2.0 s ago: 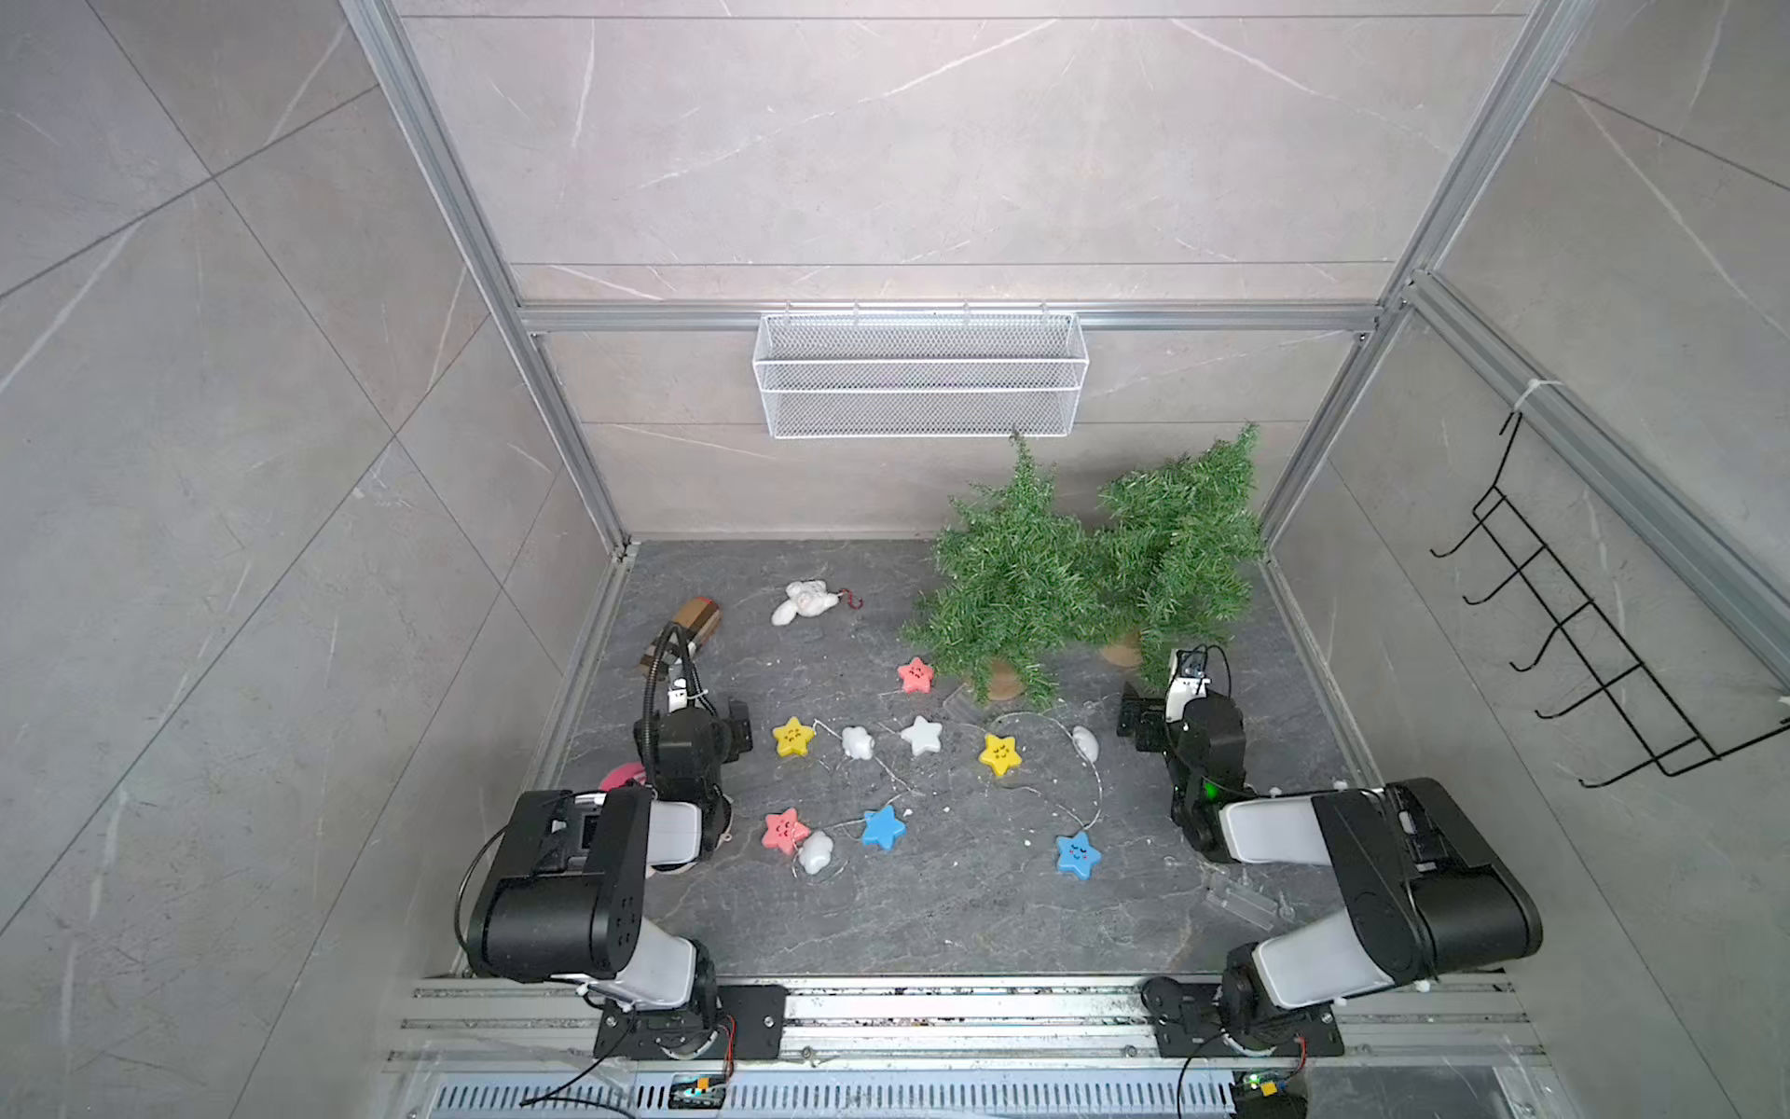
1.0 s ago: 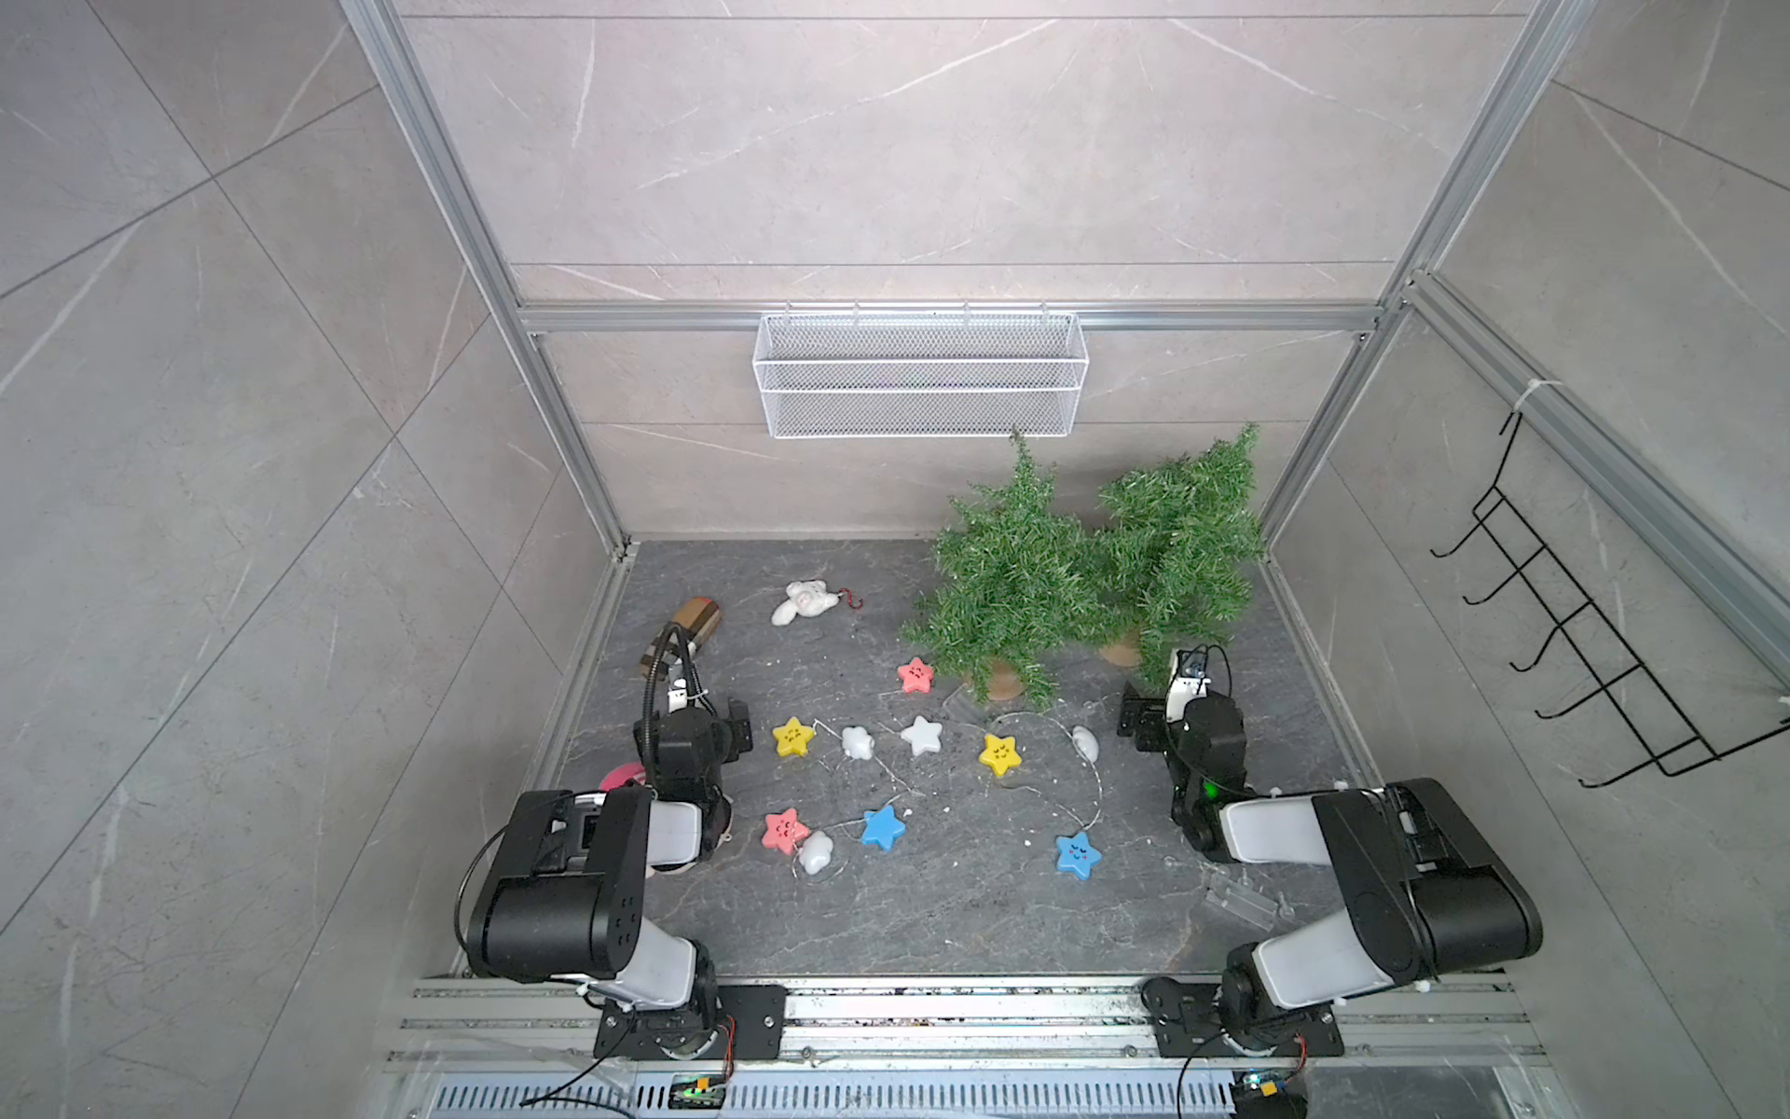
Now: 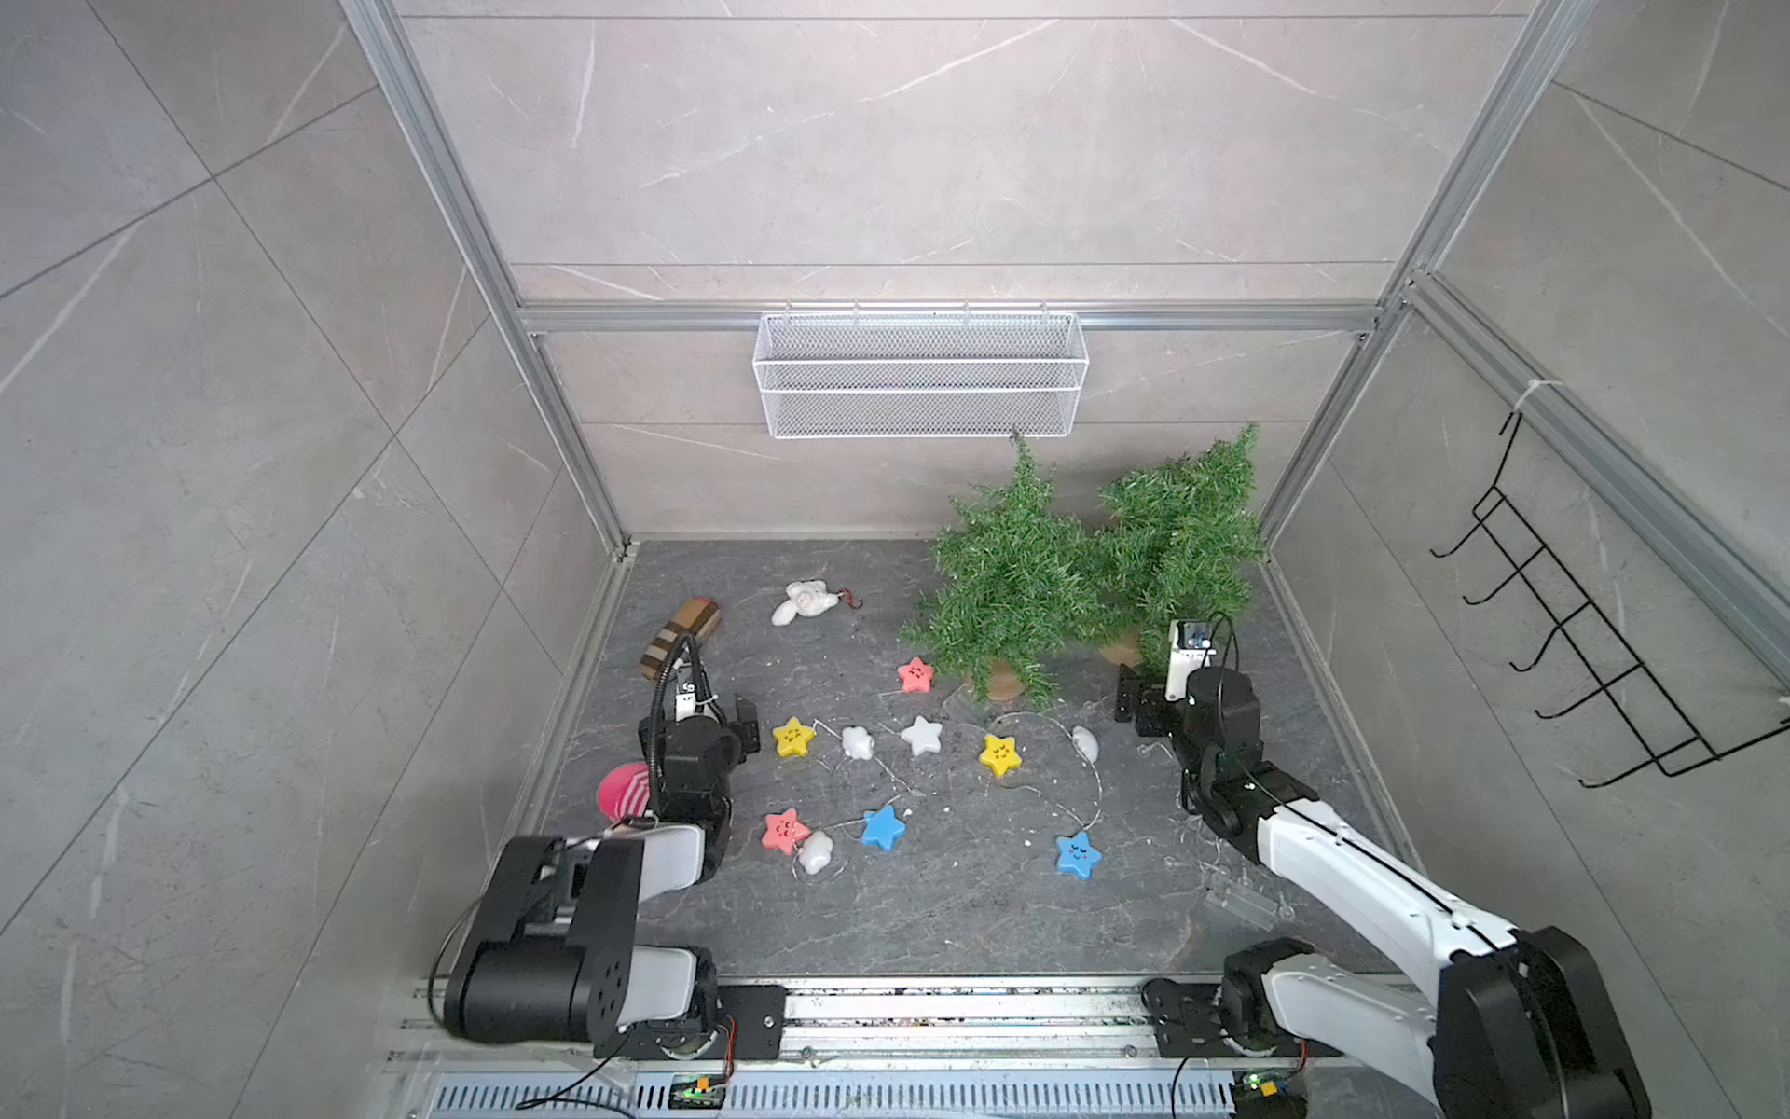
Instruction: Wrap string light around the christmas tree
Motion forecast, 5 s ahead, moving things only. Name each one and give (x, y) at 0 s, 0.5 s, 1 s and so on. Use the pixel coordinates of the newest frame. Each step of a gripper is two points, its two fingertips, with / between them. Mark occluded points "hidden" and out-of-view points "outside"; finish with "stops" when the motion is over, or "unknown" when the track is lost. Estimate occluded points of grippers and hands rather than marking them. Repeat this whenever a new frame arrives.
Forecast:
robot's left gripper: (664, 709)/(736, 698) (669, 687)/(744, 665) (756, 704)/(812, 689) (835, 745)/(883, 734) (852, 765)/(893, 749) (817, 729)/(859, 711) (842, 743)/(886, 730) (872, 735)/(915, 729) (902, 692)/(941, 699) (900, 727)/(943, 735) (887, 751)/(928, 753)
robot's right gripper: (1123, 668)/(1196, 668) (1092, 709)/(1145, 721) (1026, 760)/(1073, 763) (1029, 733)/(1064, 738) (979, 856)/(1009, 848) (938, 829)/(980, 812) (1008, 798)/(1051, 788) (1031, 797)/(1033, 796) (1028, 712)/(1030, 711) (1102, 730)/(1104, 730) (1078, 778)/(1115, 768)

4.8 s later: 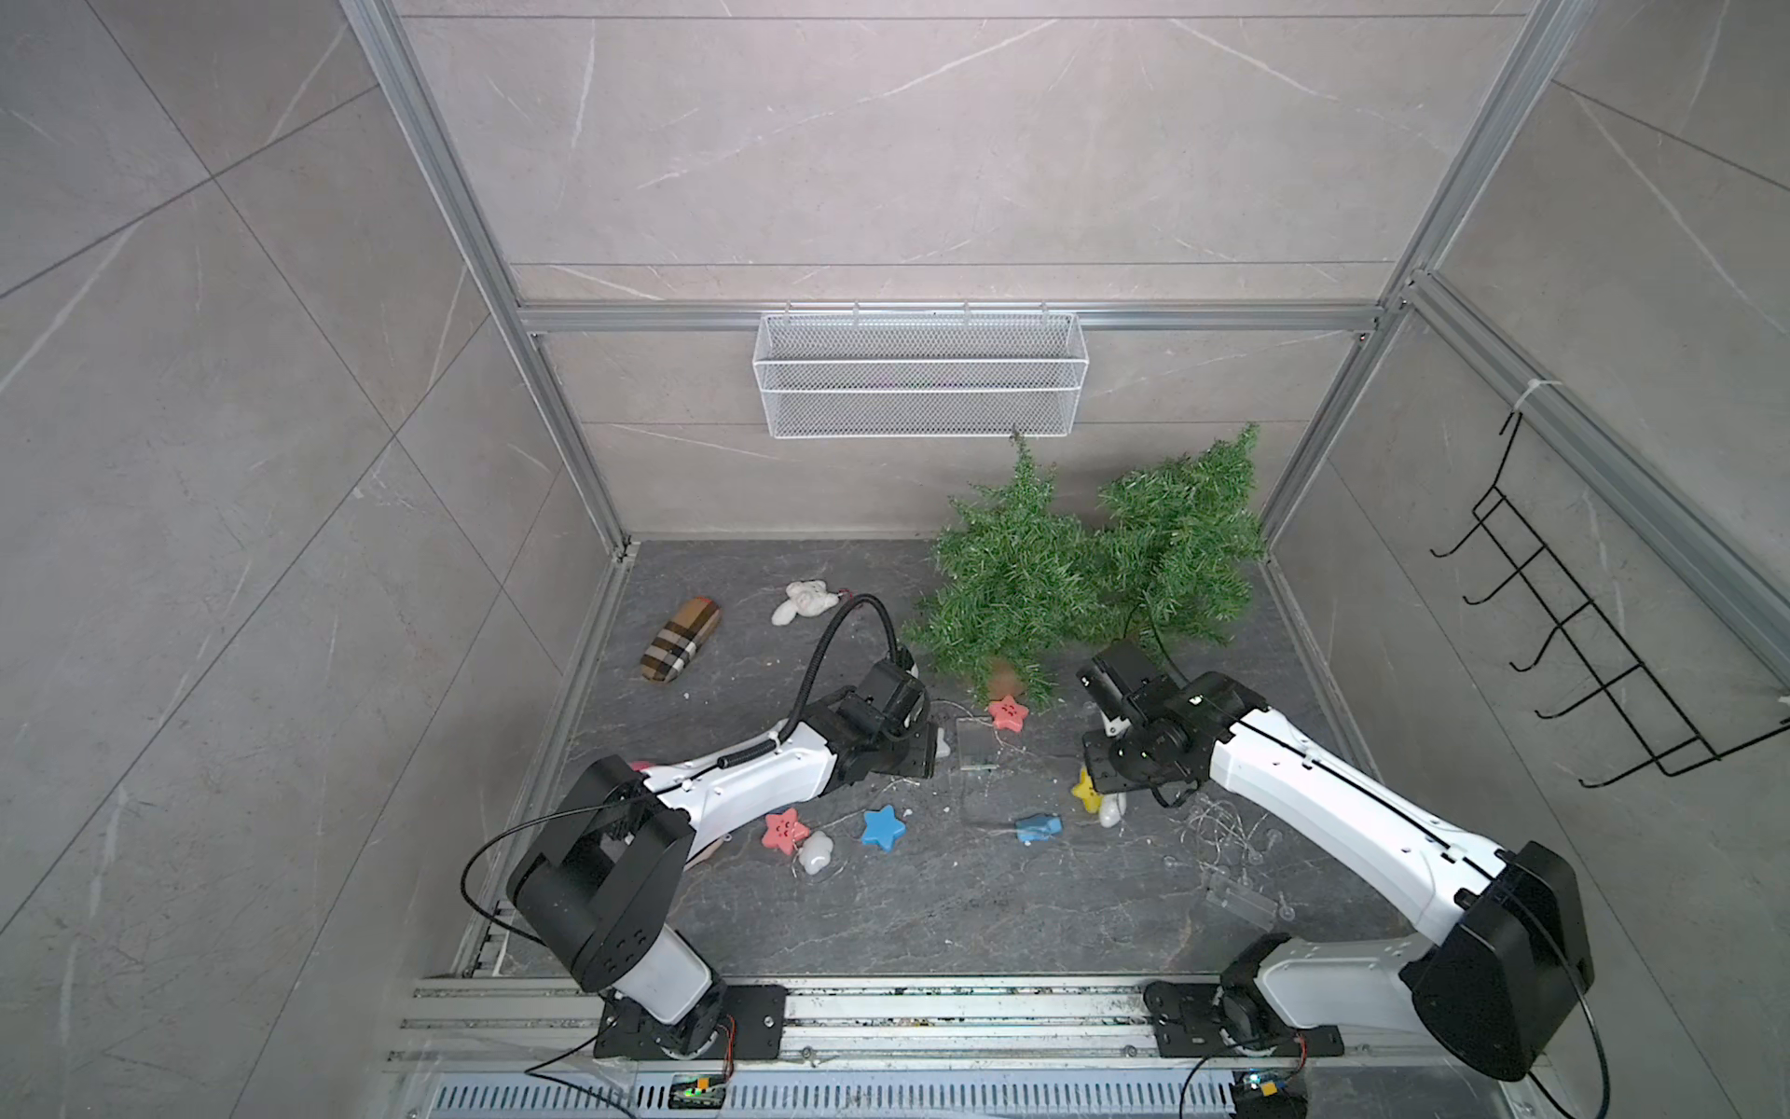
small green christmas tree: (1010, 582) (1010, 582) (1010, 582) (1010, 582) (1010, 582) (1010, 582) (1010, 582) (1010, 582) (1010, 582) (1004, 579) (971, 559)
robot's left gripper: (890, 743)/(932, 748) (889, 750)/(927, 751) (879, 737)/(915, 737) (879, 725)/(913, 738) (909, 771)/(946, 798) (909, 762)/(947, 794) (945, 768)/(963, 784) (931, 751)/(933, 752) (907, 748)/(908, 749) stops
robot's right gripper: (1106, 770)/(1118, 768) (984, 830)/(1021, 810) (986, 879)/(993, 874) (963, 824)/(964, 824) (956, 801)/(958, 800) (956, 794)/(958, 794) (938, 779)/(939, 779) (968, 757)/(985, 757) (1068, 702)/(1069, 702) (1035, 658)/(1036, 658) (996, 664)/(997, 664)

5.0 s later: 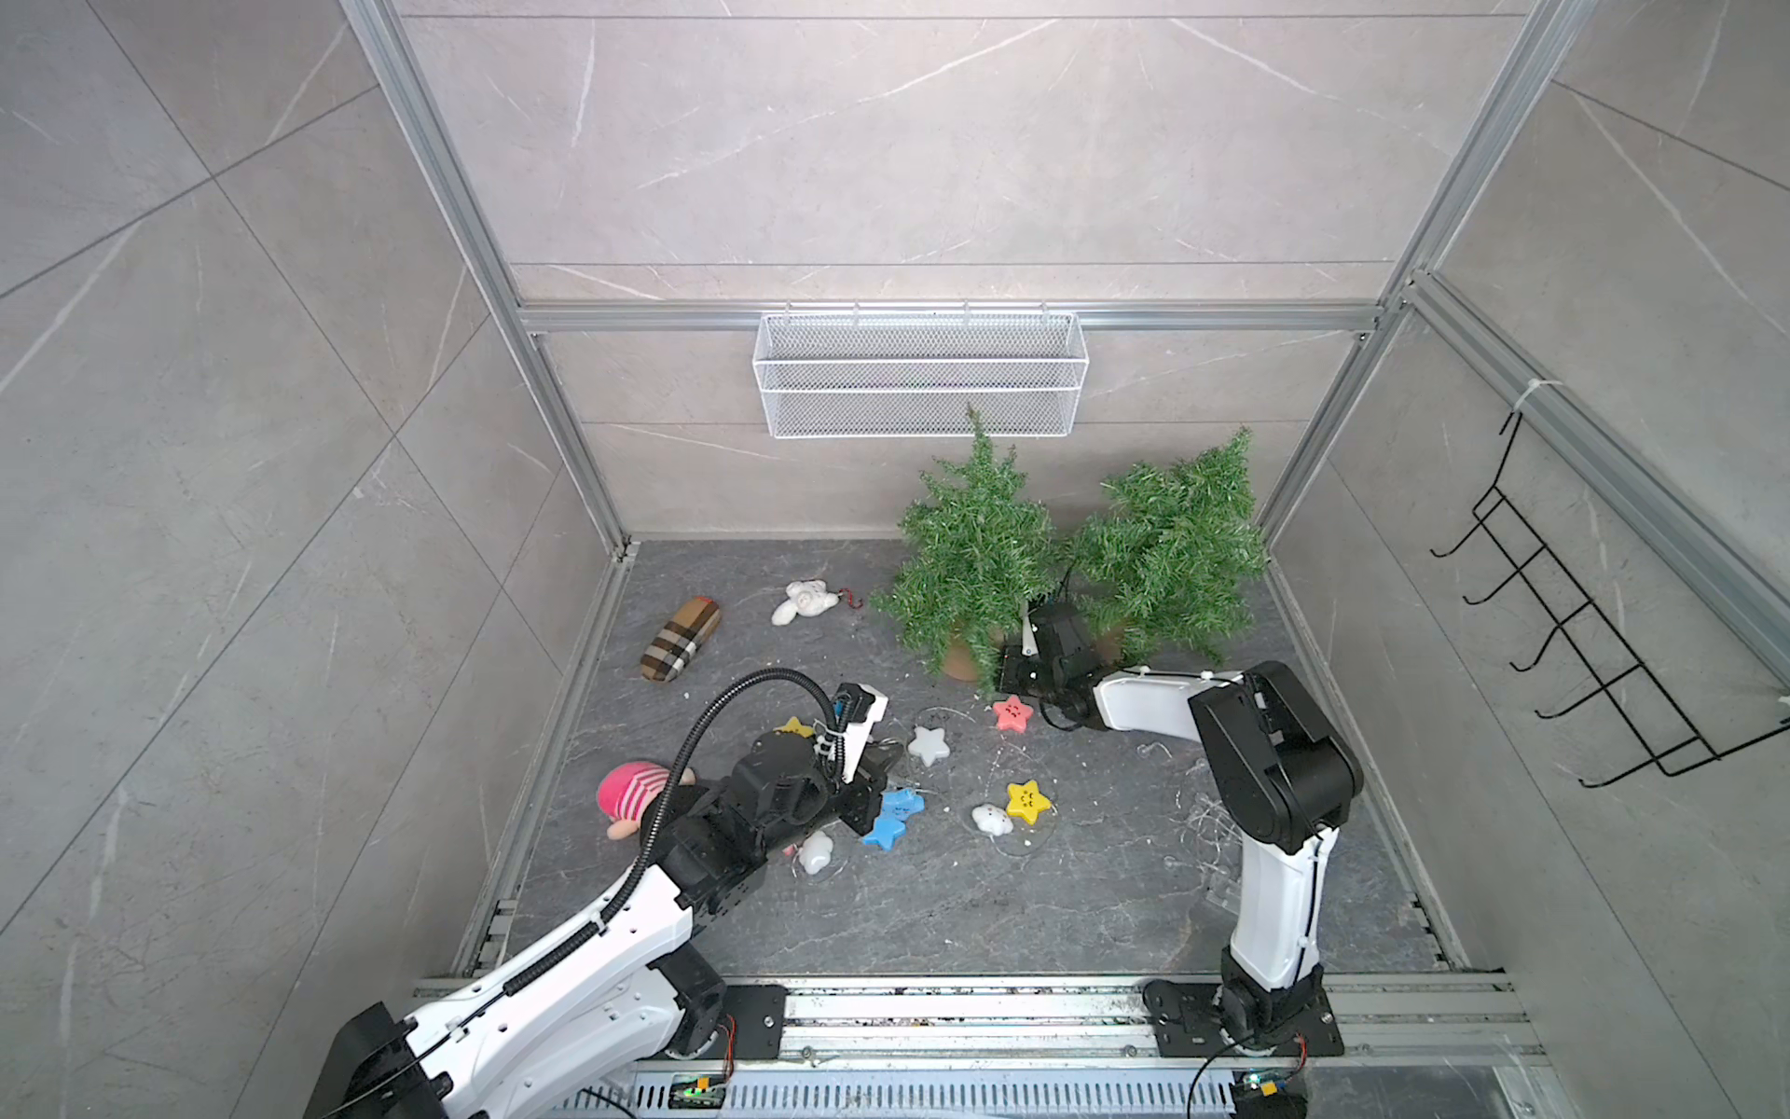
star and cloud string light: (903, 789) (903, 789) (893, 789) (884, 789) (884, 789) (884, 791) (882, 785) (880, 777) (876, 769) stops
small green christmas tree: (971, 559) (926, 546) (927, 542) (925, 542) (906, 551) (864, 578) stops
robot's left gripper: (899, 748)/(901, 749) (894, 748)/(897, 750) (860, 728)/(861, 729) (844, 742)/(846, 743) (836, 745)/(838, 747) (846, 759)/(848, 760) (859, 746)/(861, 748) (870, 700)/(871, 702) (871, 650)/(873, 652) (868, 624)/(870, 626) (866, 627)/(868, 629)
robot's right gripper: (996, 664)/(997, 664) (954, 686)/(963, 687) (908, 704)/(933, 718) (861, 641)/(879, 661) (846, 669)/(847, 670) (810, 712)/(820, 721) (885, 736)/(905, 746) (967, 798)/(991, 780) (944, 827)/(963, 796) (945, 814)/(966, 784) (946, 773)/(971, 744)

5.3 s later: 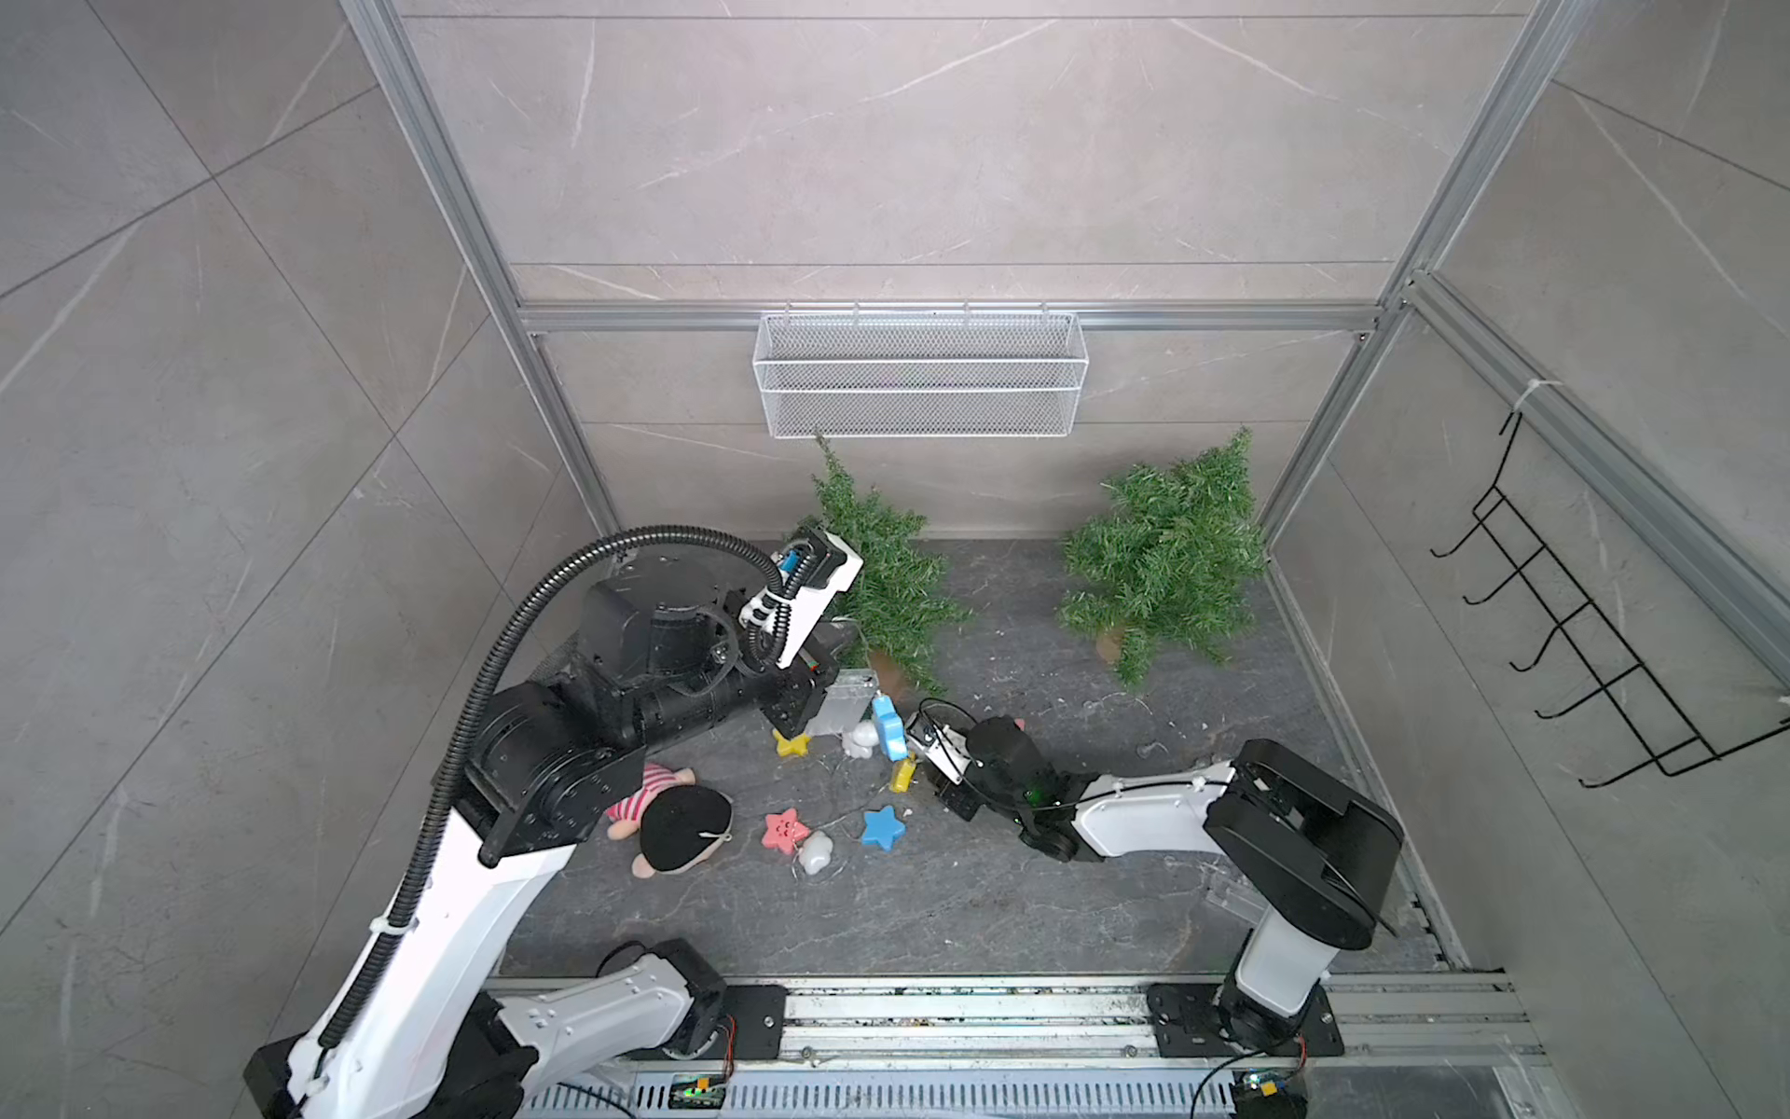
star and cloud string light: (864, 764) (856, 754) (851, 746) (854, 744) (859, 742) (861, 744) (864, 736) (864, 726) stops
robot's left gripper: (856, 627)/(858, 629) (763, 631)/(766, 632) (705, 603)/(708, 604) (723, 591)/(725, 592) (749, 558)/(751, 559) (781, 550)/(782, 551) (788, 556)/(805, 568) (736, 558)/(764, 570) (730, 567)/(760, 578) (730, 578)/(760, 585) (707, 672)/(734, 669)
robot's right gripper: (922, 762)/(936, 742) (959, 729)/(960, 728) (983, 716)/(984, 714) (978, 716)/(979, 714) (962, 723)/(963, 722) (961, 718)/(963, 717) (964, 665)/(966, 664) (954, 608)/(955, 607) (938, 624)/(947, 618) (957, 666)/(990, 645) (927, 796)/(959, 786)

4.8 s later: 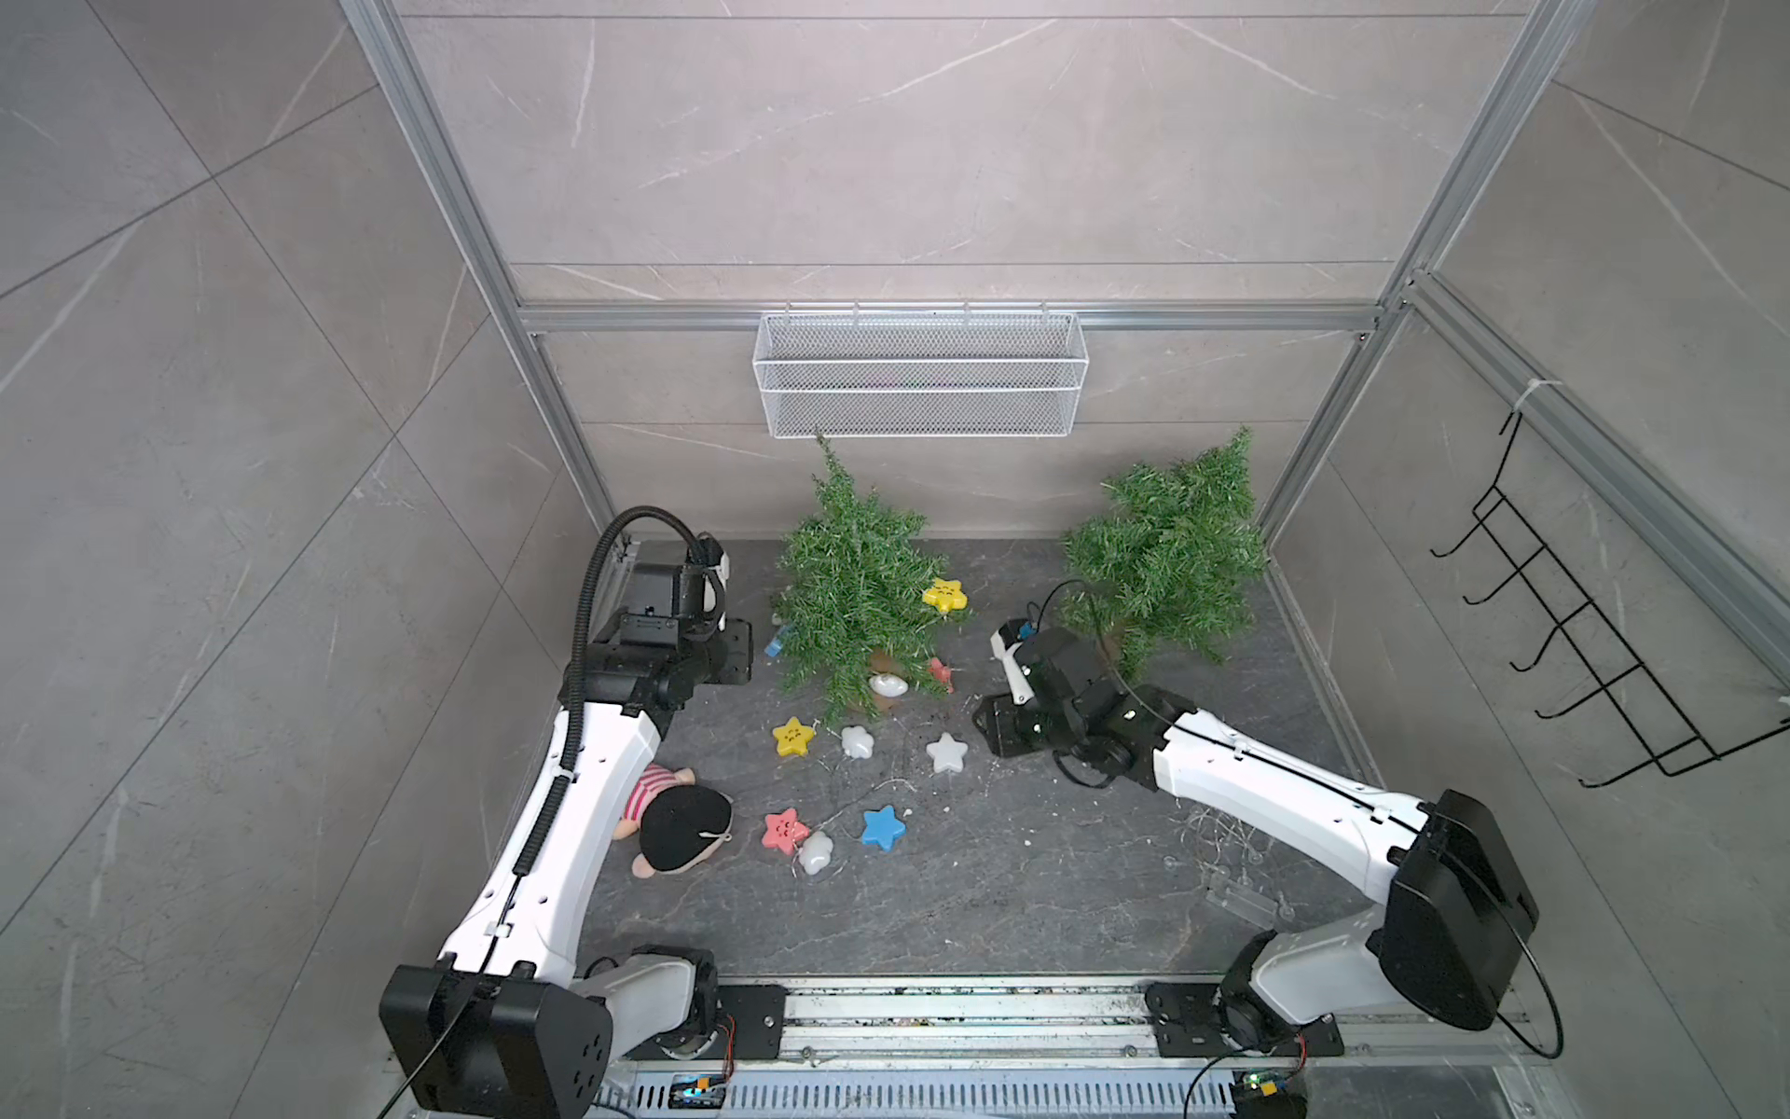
star and cloud string light: (867, 719) (867, 719) (867, 719) (905, 704) (943, 689) (982, 674) (969, 652) (956, 630) (923, 596) stops
robot's left gripper: (717, 641)/(742, 642) (696, 689)/(723, 682) (700, 686)/(727, 679) (694, 668)/(721, 662) (701, 618)/(730, 615) (712, 550)/(740, 548) (724, 486)/(758, 484) (747, 475)/(777, 476) (797, 440)/(823, 448) (875, 461)/(895, 474) (886, 446)/(905, 459)
robot's right gripper: (973, 722)/(1000, 716) (849, 833)/(881, 814) (827, 834)/(848, 821) (875, 820)/(876, 819) (987, 662)/(989, 661) (1037, 484)/(1039, 483) (1025, 400)/(1027, 400) (1008, 397)/(1009, 397) (949, 338)/(950, 338) (917, 350)/(918, 349) (905, 352)/(906, 352)

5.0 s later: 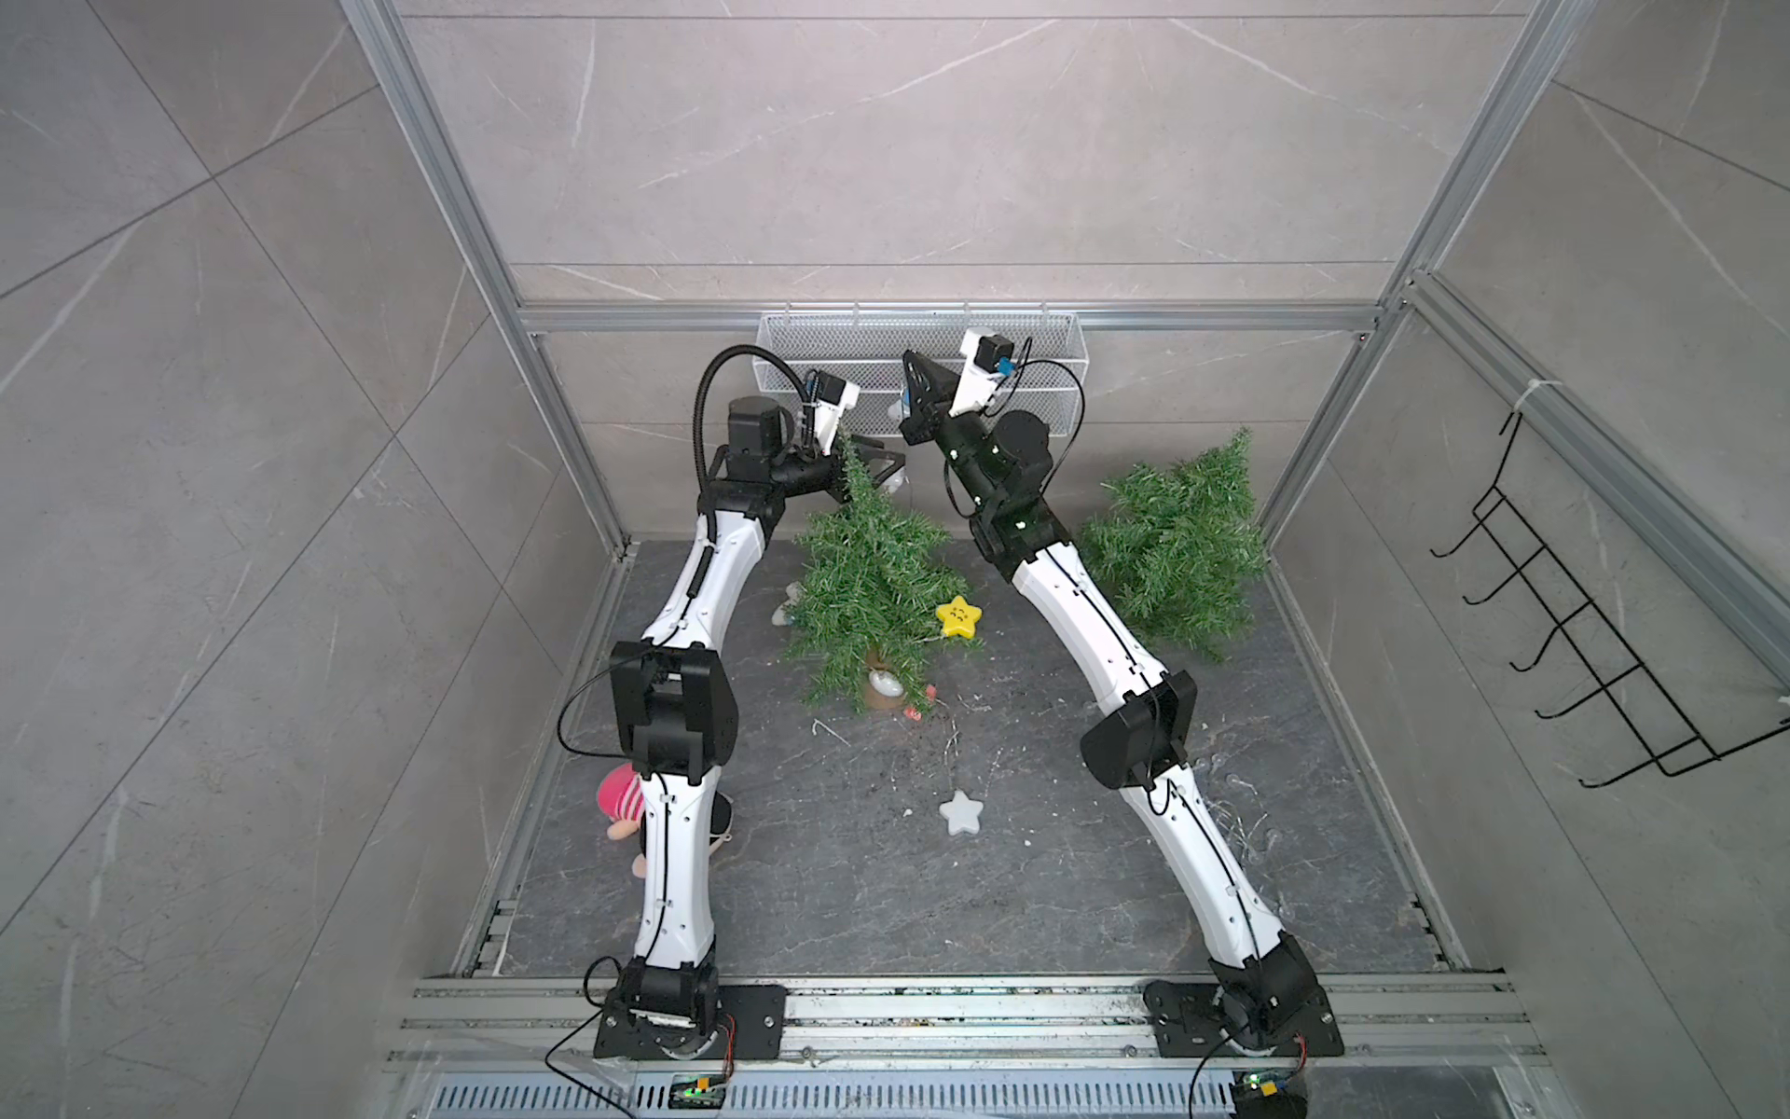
star and cloud string light: (912, 599) (912, 599) (912, 599) (916, 605) (919, 611) (922, 613) (924, 614) (925, 615) (921, 609) (920, 578) (898, 551)
robot's left gripper: (886, 446)/(905, 459) (906, 434)/(916, 442) (902, 402)/(903, 403) (904, 381)/(905, 382) (907, 381)/(908, 382) (907, 388)/(908, 388) (920, 390)/(922, 391) (932, 394)/(933, 395) (914, 386)/(916, 387) (884, 367)/(885, 367) (786, 327)/(787, 328)
robot's right gripper: (905, 352)/(906, 352) (892, 354)/(894, 354) (870, 360)/(897, 351) (887, 405)/(925, 397) (985, 454)/(1032, 450) (1040, 601)/(1084, 593) (985, 681)/(1013, 683) (949, 695)/(978, 702) (990, 680)/(994, 681) (1024, 542)/(1028, 543) (1007, 422)/(1011, 424)

